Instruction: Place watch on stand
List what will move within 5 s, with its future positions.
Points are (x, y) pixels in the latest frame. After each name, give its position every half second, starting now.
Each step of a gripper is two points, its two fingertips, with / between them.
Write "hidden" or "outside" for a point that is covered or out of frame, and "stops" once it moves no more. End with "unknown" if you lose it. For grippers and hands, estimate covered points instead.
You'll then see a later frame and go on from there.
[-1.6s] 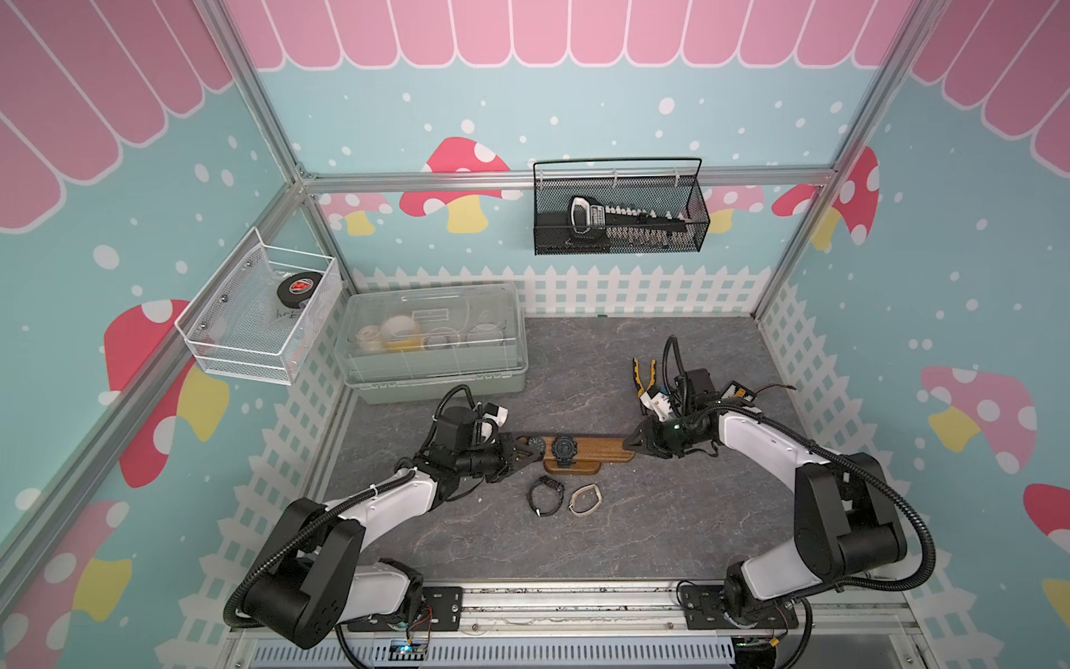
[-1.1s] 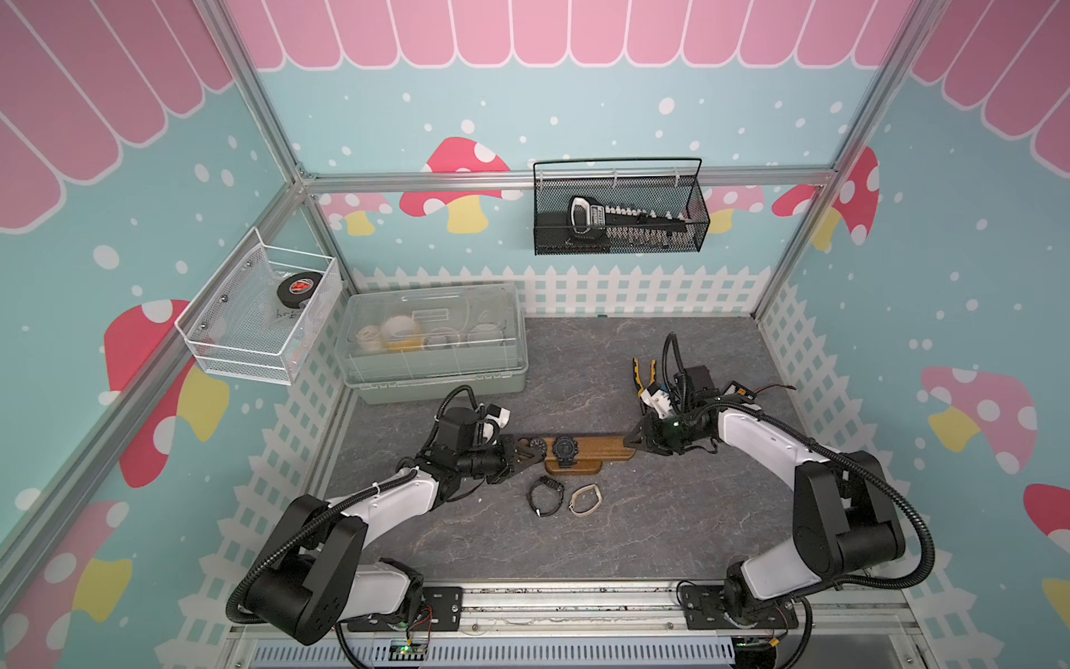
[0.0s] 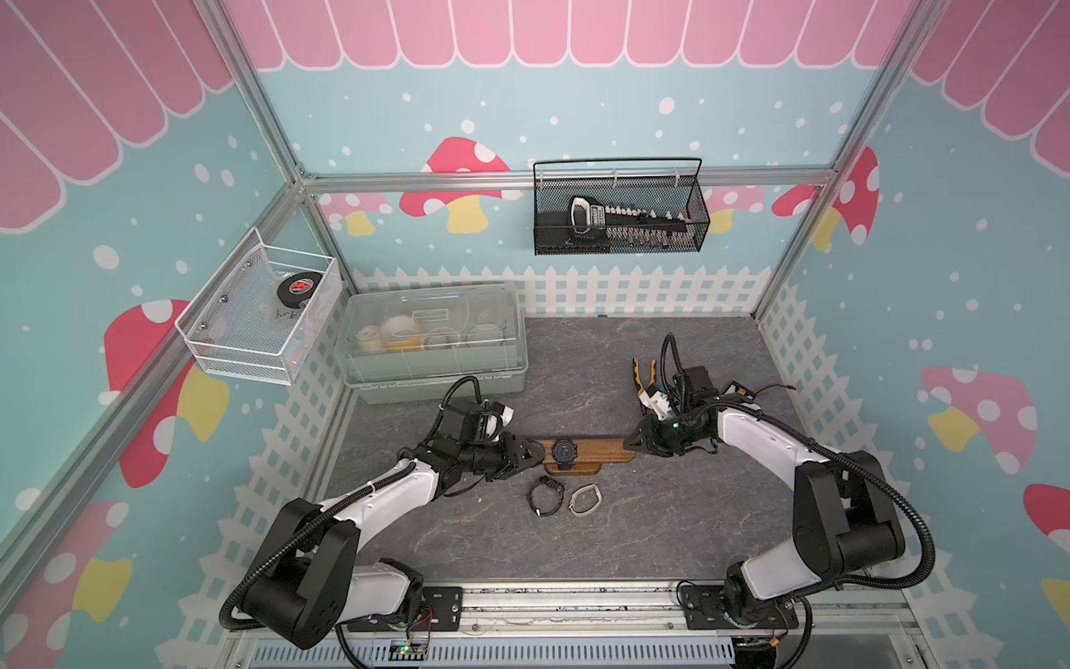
robot's left gripper: (536, 461)/(544, 455) (530, 456)/(539, 449) (527, 446)/(536, 440) (526, 453)/(535, 447) (525, 461)/(535, 455) (524, 457)/(533, 451) (540, 479)/(552, 477) (548, 512)/(561, 515) (554, 506)/(563, 509) stops
robot's right gripper: (625, 446)/(633, 449) (625, 446)/(633, 449) (625, 447)/(633, 449) (625, 447)/(633, 449) (625, 447)/(633, 449) (628, 448)/(637, 451) (639, 446)/(650, 448) (642, 459)/(654, 459) stops

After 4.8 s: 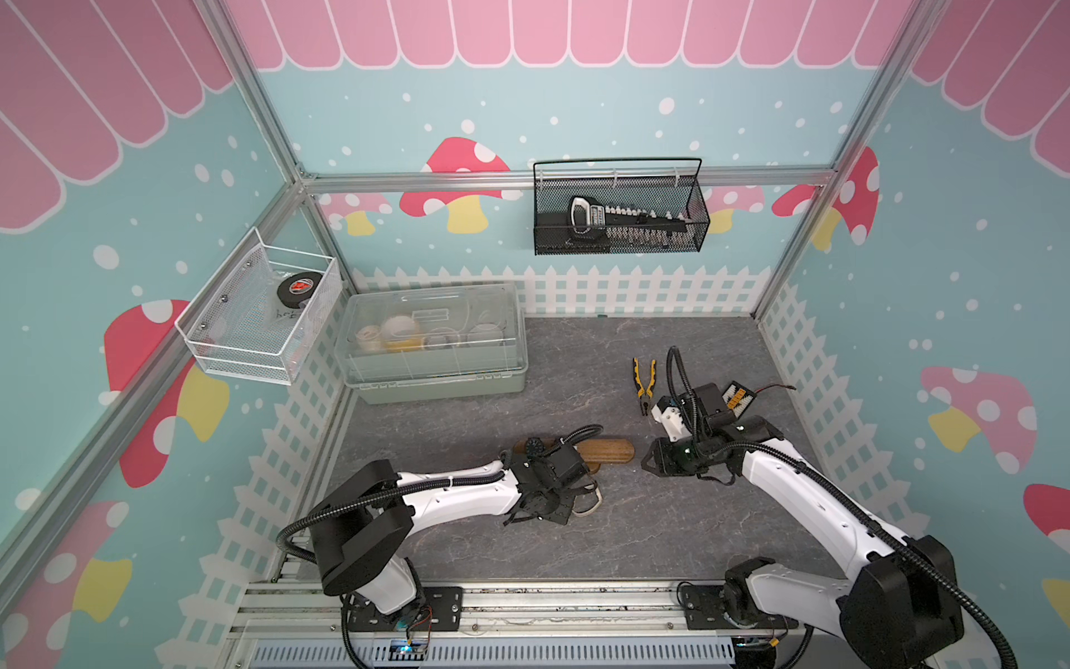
chunky black watch: hidden hidden (546, 467) (540, 435) (549, 427) (558, 420) (563, 414) (570, 405) (574, 401) stops
robot's left gripper: (556, 505)/(558, 506) (557, 498)/(559, 499) (551, 472)/(552, 473) (554, 449)/(555, 450) (573, 442)/(574, 443) (573, 434)/(574, 434) (578, 430)/(578, 431) (577, 428)/(578, 428) (569, 422)/(584, 431) (564, 406)/(577, 413) (570, 405)/(581, 407)
robot's right gripper: (643, 465)/(655, 465) (643, 465)/(655, 465) (633, 450)/(644, 450) (606, 424)/(614, 425) (579, 418)/(585, 416) (572, 423)/(578, 422) (568, 417)/(571, 418) (569, 414)/(570, 414) (575, 417)/(575, 417) stops

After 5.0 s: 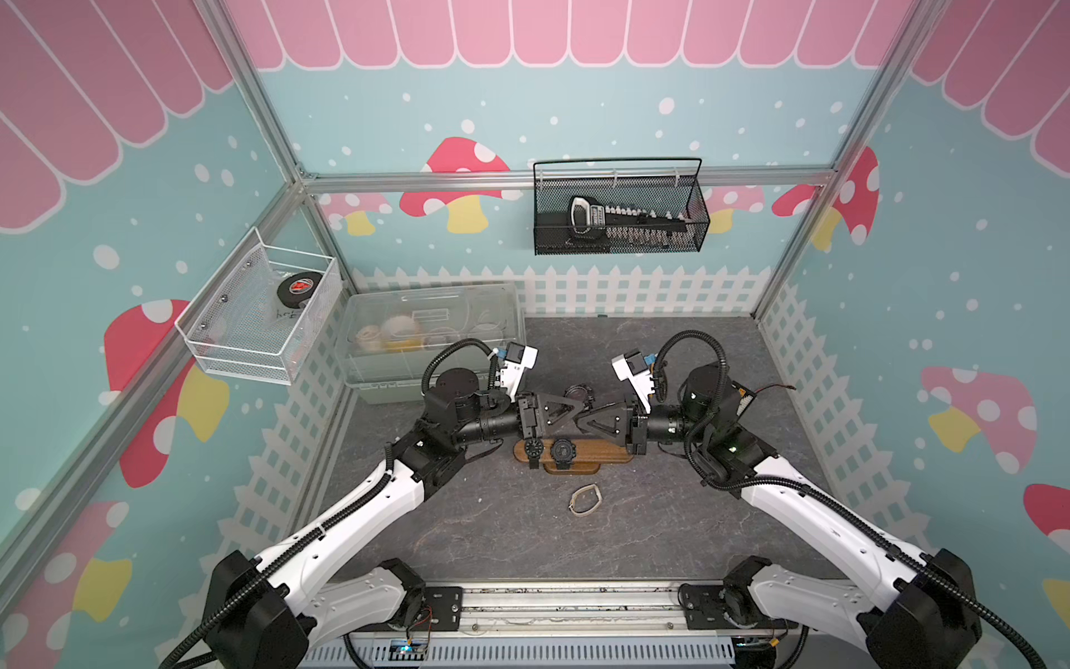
chunky black watch: (578, 400) (578, 402) (578, 404) (578, 407) (583, 398) (596, 394) (628, 417) (636, 433) (633, 441) (628, 445) (622, 450)
robot's left gripper: (570, 405)/(581, 407) (576, 396)/(578, 396) (575, 397)/(577, 397) (572, 400)/(575, 401) (571, 399)/(576, 401) (567, 405)/(576, 408) (533, 408)/(545, 406) (521, 433)/(534, 427) (519, 441)/(532, 435) stops
robot's right gripper: (578, 421)/(578, 420) (579, 426)/(579, 424) (583, 432)/(584, 424) (582, 419)/(583, 412) (581, 410)/(582, 408) (602, 401)/(603, 400) (632, 428)/(634, 429) (637, 443)/(640, 443) (634, 448)/(636, 449) (630, 454)/(632, 456) (623, 454)/(625, 456)

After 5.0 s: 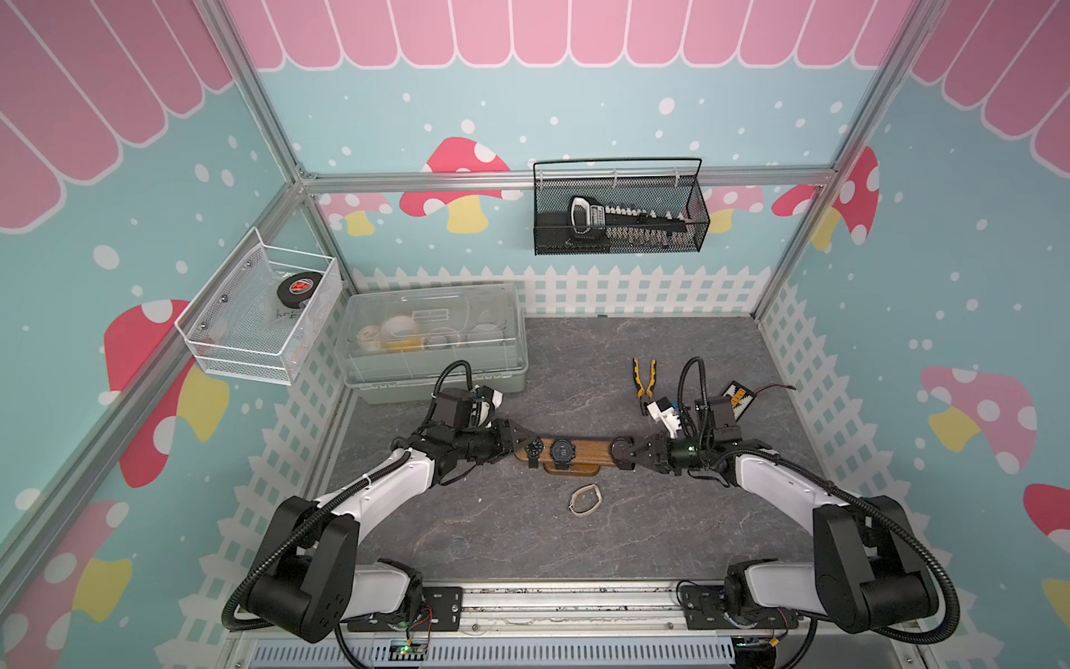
chunky black watch: (622, 450) (612, 450) (602, 451) (594, 452) stops
robot's left gripper: (522, 444)/(534, 437) (522, 445)/(534, 438) (521, 446)/(534, 439) (521, 445)/(534, 438) (521, 444)/(533, 438) (518, 445)/(531, 439) (517, 445)/(529, 438) (516, 445)/(529, 439) (514, 445)/(527, 439) (512, 447)/(525, 441) (542, 488)/(559, 494)
robot's right gripper: (623, 454)/(625, 456) (608, 457)/(609, 458) (598, 456)/(600, 457) (596, 455)/(601, 458) (600, 454)/(607, 458) (603, 453)/(610, 456) (594, 450)/(595, 450) (591, 456)/(592, 456) (594, 458)/(594, 458) (603, 485)/(605, 484) (619, 485)/(620, 484)

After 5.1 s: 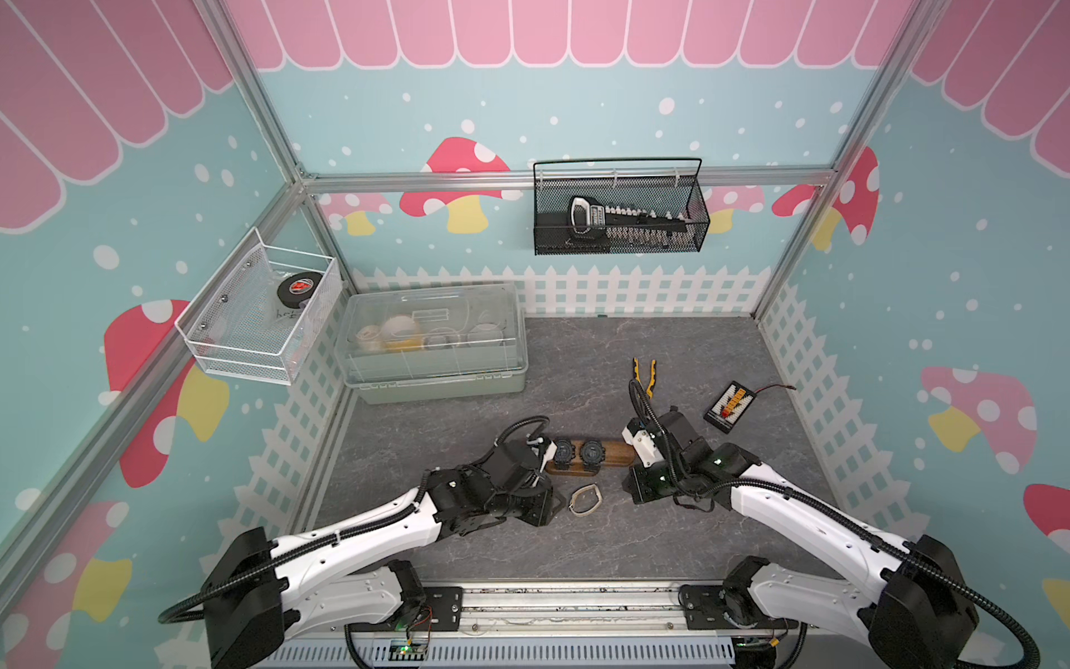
beige watch: (585, 498) hidden hidden hidden hidden (604, 460) (576, 444) (557, 438) stops
robot's left gripper: (547, 496)/(565, 503) (580, 512)/(596, 523) (587, 506)/(603, 518) (588, 511)/(596, 517) (595, 513)/(596, 514) (618, 478)/(619, 478) (584, 447)/(585, 448) (561, 438)/(563, 439) stops
robot's right gripper: (624, 486)/(625, 486) (653, 486)/(654, 486) (653, 491)/(654, 491) (653, 491)/(654, 491) (652, 492)/(654, 492) (650, 490)/(651, 490) (629, 457)/(632, 458) (589, 419)/(597, 421) (563, 414)/(568, 418) (550, 422)/(553, 425) (548, 417)/(549, 419)

